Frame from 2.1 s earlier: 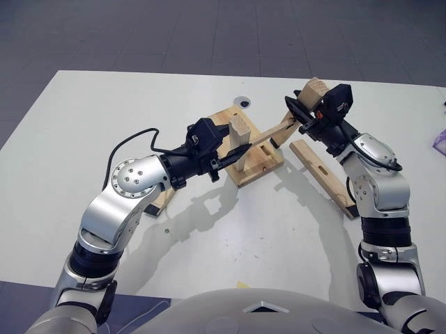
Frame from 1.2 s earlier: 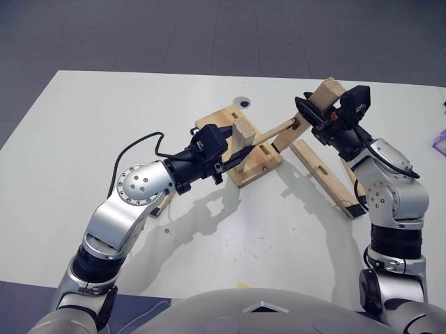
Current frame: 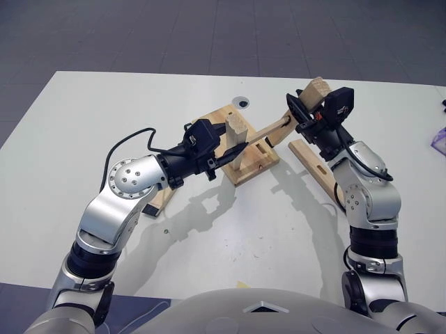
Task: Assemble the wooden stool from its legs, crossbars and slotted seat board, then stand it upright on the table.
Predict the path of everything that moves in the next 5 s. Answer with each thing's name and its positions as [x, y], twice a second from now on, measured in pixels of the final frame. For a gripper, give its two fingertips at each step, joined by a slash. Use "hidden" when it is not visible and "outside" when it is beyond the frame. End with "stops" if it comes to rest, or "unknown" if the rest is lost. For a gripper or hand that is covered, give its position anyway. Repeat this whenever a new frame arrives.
wooden stool leg: [236, 144] [234, 143] [235, 143] [235, 142] [234, 142] [233, 141] [232, 140] [232, 140] [231, 141] [218, 135] [208, 129]
wooden stool leg: [295, 115] [294, 112] [293, 113] [293, 113] [293, 108] [293, 104] [288, 106] [284, 109] [288, 111] [285, 119] [280, 122]
short wooden crossbar: [266, 131] [265, 129] [265, 130] [265, 130] [264, 127] [263, 125] [262, 126] [260, 127] [261, 128] [251, 132] [243, 131]
left gripper: [232, 125]/[248, 143] [231, 123]/[247, 141] [231, 123]/[247, 141] [231, 123]/[247, 141] [230, 122]/[246, 140] [229, 121]/[245, 139] [229, 121]/[245, 139] [228, 120]/[244, 138] [227, 121]/[242, 139] [207, 103]/[230, 136] [187, 61]/[223, 98]
right gripper: [286, 94]/[298, 89] [289, 89]/[300, 86] [285, 91]/[296, 87] [283, 92]/[293, 87] [282, 86]/[293, 81] [281, 81]/[292, 75] [279, 84]/[290, 79] [277, 86]/[288, 82] [280, 91]/[291, 87] [274, 113]/[287, 111] [309, 50]/[330, 59]

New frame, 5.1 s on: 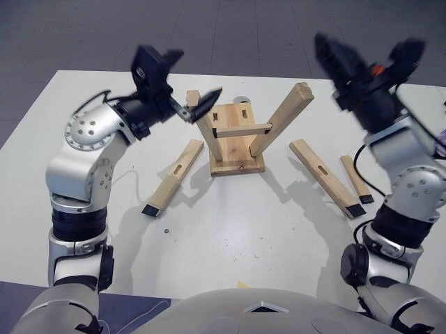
slotted wooden seat board: [233, 138] [233, 138] [222, 136] [224, 137] [254, 166] [257, 164] [259, 162] [261, 164] [265, 154] [269, 151] [273, 148]
wooden stool leg: [206, 128] [206, 128] [184, 125] [183, 120] [307, 164] [314, 167] [314, 176] [310, 169] [324, 147] [334, 132] [344, 118]
wooden stool leg: [279, 122] [279, 122] [253, 127] [253, 129] [316, 113] [321, 115] [329, 117] [332, 121] [327, 102] [320, 93] [312, 84]
short wooden crossbar: [242, 130] [242, 130] [217, 130] [217, 130] [305, 138] [311, 141] [311, 148] [317, 145] [320, 126] [321, 115] [323, 105]
wooden stool leg: [174, 177] [174, 177] [171, 177] [171, 177] [145, 202] stops
left gripper: [183, 52]/[222, 88] [199, 0]/[254, 23] [187, 37]/[231, 41] [85, 87]/[134, 88] [263, 52]/[303, 99] [183, 54]/[229, 74] [187, 68]/[231, 88] [195, 72]/[238, 93] [198, 74]/[240, 95] [191, 72]/[234, 91] [184, 70]/[228, 88]
right gripper: [318, 33]/[341, 45] [303, 0]/[341, 0] [279, 58]/[307, 68] [303, 103]/[332, 115] [392, 0]/[404, 0] [339, 89]/[352, 74] [323, 161]/[321, 127] [347, 126]/[338, 99] [316, 132]/[339, 107] [298, 132]/[322, 110] [279, 133]/[304, 113]

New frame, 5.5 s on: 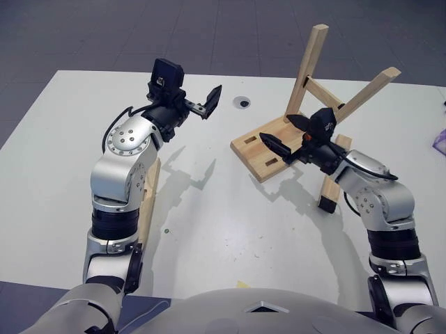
slotted wooden seat board: [277, 145] [270, 160] [266, 168] stops
wooden stool leg: [354, 104] [328, 105] [312, 105] stops
wooden stool leg: [305, 76] [270, 89] [249, 97] stops
short wooden crossbar: [324, 94] [297, 101] [280, 105] stops
short wooden crossbar: hidden hidden [361, 180] [361, 180] [361, 179] [362, 179] [362, 178] hidden [282, 14] [267, 27] [259, 36]
left gripper: [177, 68]/[222, 85] [180, 73]/[223, 90] [160, 73]/[206, 87] [106, 66]/[160, 70] [76, 65]/[133, 62] [80, 70]/[138, 68] [84, 73]/[141, 72] [141, 29]/[197, 29] [211, 0]/[259, 0] [244, 0]/[282, 0] [250, 0]/[272, 2]
right gripper: [260, 133]/[286, 115] [264, 172]/[280, 144] [282, 189]/[295, 162] [322, 172]/[344, 163] [348, 167]/[373, 168] [354, 179]/[374, 178] [356, 182]/[371, 181] [385, 73]/[401, 72] [325, 18]/[347, 10] [260, 48]/[282, 34] [252, 60]/[274, 45]

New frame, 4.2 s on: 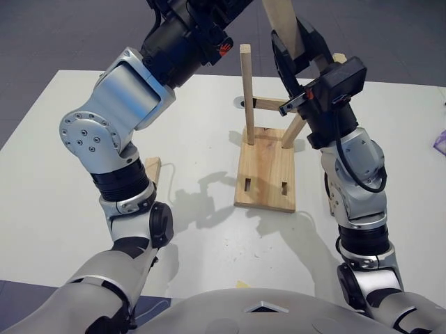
wooden stool leg: [144, 203] [144, 203] [144, 203] [144, 203] [144, 203] [144, 203] [148, 200] [158, 185] [157, 182] stops
short wooden crossbar: [282, 14] [258, 36] [260, 35] [141, 92] [115, 137] [121, 169] [134, 168] [150, 149] [142, 135] [140, 139] [140, 146]
left gripper: [233, 0]/[275, 0] [251, 0]/[286, 0] [254, 0]/[270, 1] [129, 72]/[139, 70] [104, 121]/[113, 119] [112, 153]/[121, 151] [126, 152]/[134, 150] [143, 134]/[151, 132] [132, 120]/[141, 117] [129, 124]/[138, 121] [128, 132]/[137, 129]
right gripper: [272, 31]/[297, 17] [252, 60]/[272, 46] [253, 59]/[275, 45] [280, 86]/[320, 66] [292, 101]/[341, 79] [297, 110]/[351, 85] [297, 107]/[351, 82] [292, 103]/[347, 77] [286, 107]/[338, 81] [283, 109]/[335, 83] [282, 110]/[333, 83]

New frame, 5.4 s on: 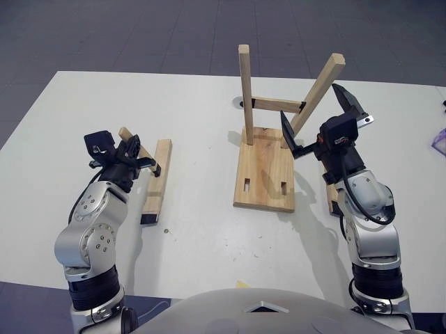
wooden stool leg: [157, 181] [155, 181] [154, 180] [153, 179] [153, 174] stops
left gripper: [128, 138]/[137, 135] [126, 140]/[136, 137] [133, 146]/[143, 143] [130, 144]/[140, 141] [126, 125]/[140, 123] [117, 98]/[148, 98] [104, 67]/[152, 67] [80, 19]/[135, 15] [110, 70]/[158, 69] [36, 35]/[96, 35] [128, 159]/[157, 170]
right gripper: [282, 111]/[332, 83] [280, 108]/[332, 80] [280, 105]/[331, 76] [280, 102]/[332, 73] [278, 101]/[330, 72] [274, 101]/[325, 72] [272, 100]/[323, 71] [272, 100]/[323, 73] [274, 100]/[324, 73] [275, 102]/[327, 78] [275, 109]/[327, 89]

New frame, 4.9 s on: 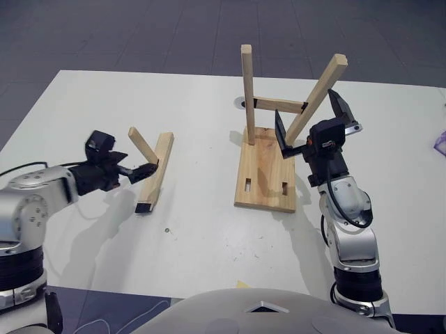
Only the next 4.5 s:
slotted wooden seat board: [266, 168] [266, 168] [266, 168] [266, 168] [266, 168] [266, 168] [266, 168] [266, 168] [269, 164] [274, 158]
wooden stool leg: [311, 104] [311, 104] [311, 104] [311, 104] [311, 104] [311, 104] [311, 104] [311, 104] [310, 99] [309, 91]
short wooden crossbar: [278, 105] [278, 105] [278, 105] [278, 105] [278, 105] [278, 105] [278, 105] [278, 105] [279, 101] [279, 95]
wooden stool leg: [155, 172] [150, 172] [146, 166] [117, 33] [195, 45] [273, 57] [276, 60] [321, 97] [343, 148] [351, 133]
short wooden crossbar: [144, 147] [139, 147] [138, 143] [80, 3] [162, 28] [243, 53] [246, 56] [306, 74] [328, 139] [326, 131]
left gripper: [128, 154]/[157, 166] [132, 175]/[157, 186] [130, 173]/[146, 181] [102, 56]/[131, 57] [167, 70]/[191, 81] [233, 85]/[251, 104] [235, 86]/[252, 106] [158, 75]/[194, 86] [89, 71]/[139, 67] [97, 72]/[147, 70]
right gripper: [276, 109]/[328, 89] [270, 110]/[321, 89] [272, 108]/[323, 86] [289, 51]/[327, 51] [279, 28]/[312, 31] [270, 6]/[296, 10] [274, 17]/[293, 20] [333, 58]/[347, 64] [351, 121]/[363, 125] [356, 105]/[367, 110]

